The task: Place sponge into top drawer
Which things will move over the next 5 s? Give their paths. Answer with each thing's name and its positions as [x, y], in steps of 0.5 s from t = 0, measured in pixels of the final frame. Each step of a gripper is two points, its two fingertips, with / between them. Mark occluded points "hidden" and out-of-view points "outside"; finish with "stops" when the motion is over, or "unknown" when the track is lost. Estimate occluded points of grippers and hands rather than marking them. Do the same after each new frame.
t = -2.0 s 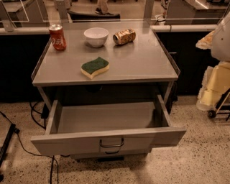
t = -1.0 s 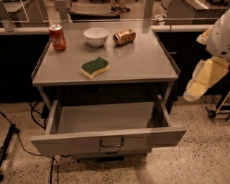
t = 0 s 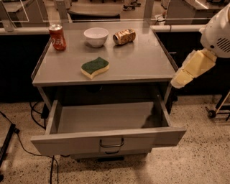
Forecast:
robot gripper with yellow fingers: [175, 85]/[201, 31] [160, 68]/[187, 26] [142, 60]/[167, 26] [129, 63]/[152, 31] [118, 63]/[141, 33] [107, 63]/[129, 35] [105, 64]/[126, 37] [93, 68]/[112, 42] [87, 70]/[106, 44] [85, 71]/[103, 45] [83, 72]/[101, 46]

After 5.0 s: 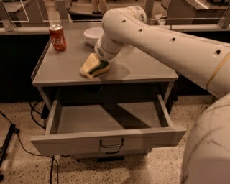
robot gripper with yellow fingers: [83, 72]/[101, 46] [84, 72]/[102, 46] [84, 73]/[102, 48] [84, 73]/[102, 48] [83, 72]/[101, 47] [81, 73]/[100, 46] [79, 74]/[98, 46] [78, 76]/[98, 48] [78, 77]/[96, 50] [77, 78]/[95, 51] [78, 78]/[96, 52]

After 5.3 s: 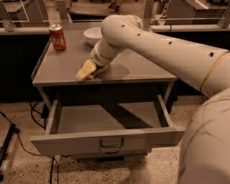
green and yellow sponge: [94, 68] [94, 68] [93, 68] [97, 66] [104, 63] [104, 64] [103, 65] [101, 73] [99, 85] [99, 92] [100, 99]
robot gripper with yellow fingers: [78, 78]/[96, 52] [80, 76]/[97, 56] [82, 75]/[97, 58] [86, 72]/[101, 54] [96, 71]/[109, 49] [96, 72]/[109, 49] [95, 73]/[109, 50] [91, 82]/[108, 58] [89, 96]/[106, 70] [90, 104]/[106, 77] [91, 110]/[106, 84]

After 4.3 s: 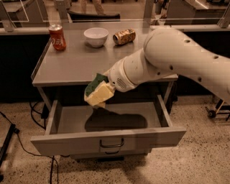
green and yellow sponge: [99, 90] [100, 96] [100, 103] [102, 110] [105, 116] [104, 115] [105, 115] [105, 114] [106, 116] [107, 117] [107, 118]
robot gripper with yellow fingers: [90, 102]/[106, 75] [91, 108]/[106, 82] [92, 115]/[106, 89] [95, 122]/[106, 95] [99, 129]/[107, 102] [99, 129]/[106, 102] [101, 128]/[107, 101] [101, 127]/[106, 100] [102, 128]/[107, 103] [103, 129]/[108, 105] [103, 130]/[109, 105]

